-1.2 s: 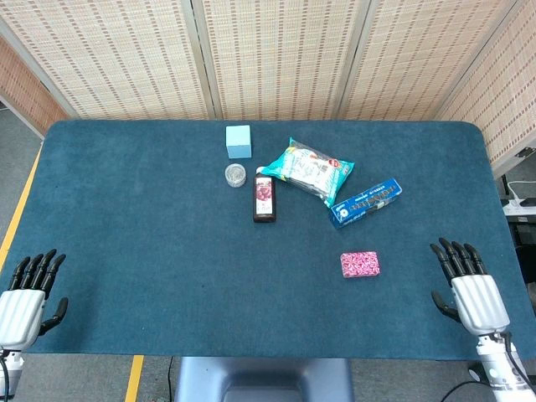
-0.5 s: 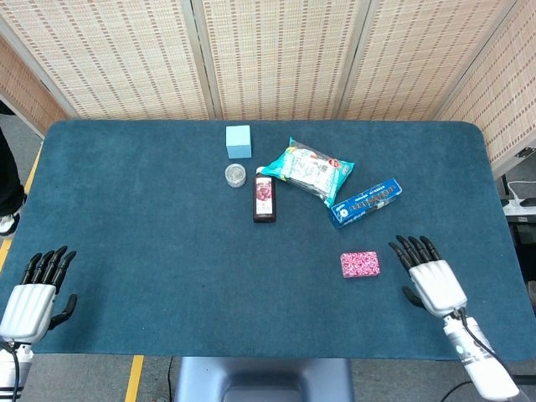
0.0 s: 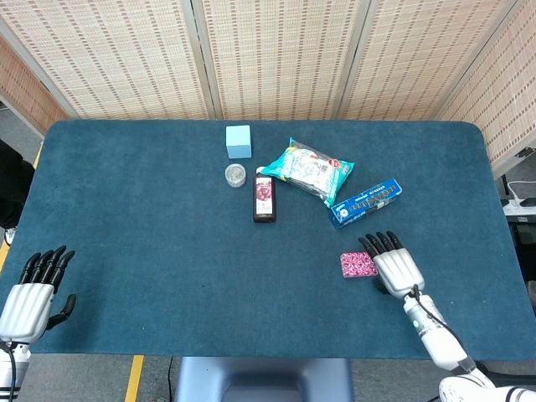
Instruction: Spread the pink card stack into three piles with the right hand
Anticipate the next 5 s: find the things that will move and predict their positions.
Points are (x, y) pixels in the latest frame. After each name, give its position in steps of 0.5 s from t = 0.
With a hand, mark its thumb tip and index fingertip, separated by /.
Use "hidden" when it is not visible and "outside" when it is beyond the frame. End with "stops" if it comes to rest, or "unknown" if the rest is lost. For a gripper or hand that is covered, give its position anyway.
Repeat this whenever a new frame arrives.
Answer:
pink patterned card pile: (360, 263) (360, 263) (360, 264) (359, 264) (359, 260) (336, 264) (314, 270) stops
right robot hand: (374, 279)/(359, 239) (366, 277)/(353, 245) (363, 277)/(351, 249) (362, 276)/(351, 248) (362, 274)/(352, 244) (339, 278)/(327, 249) (316, 283)/(301, 254) (318, 282)/(300, 251) (332, 279)/(313, 244) (368, 279)/(352, 245) (363, 278)/(350, 249)

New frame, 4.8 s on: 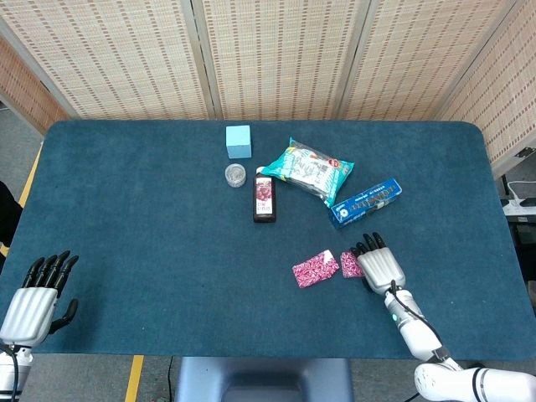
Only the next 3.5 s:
pink patterned card pile: (358, 264) (358, 265) (358, 266) (358, 263) (355, 268) (341, 299) (340, 305) (340, 305)
right robot hand: (363, 278)/(350, 250) (363, 277)/(351, 248) (362, 278)/(349, 250) (361, 275)/(350, 247) (357, 281)/(345, 253) (343, 311)/(325, 286) (346, 314)/(326, 285) (365, 307)/(346, 267)

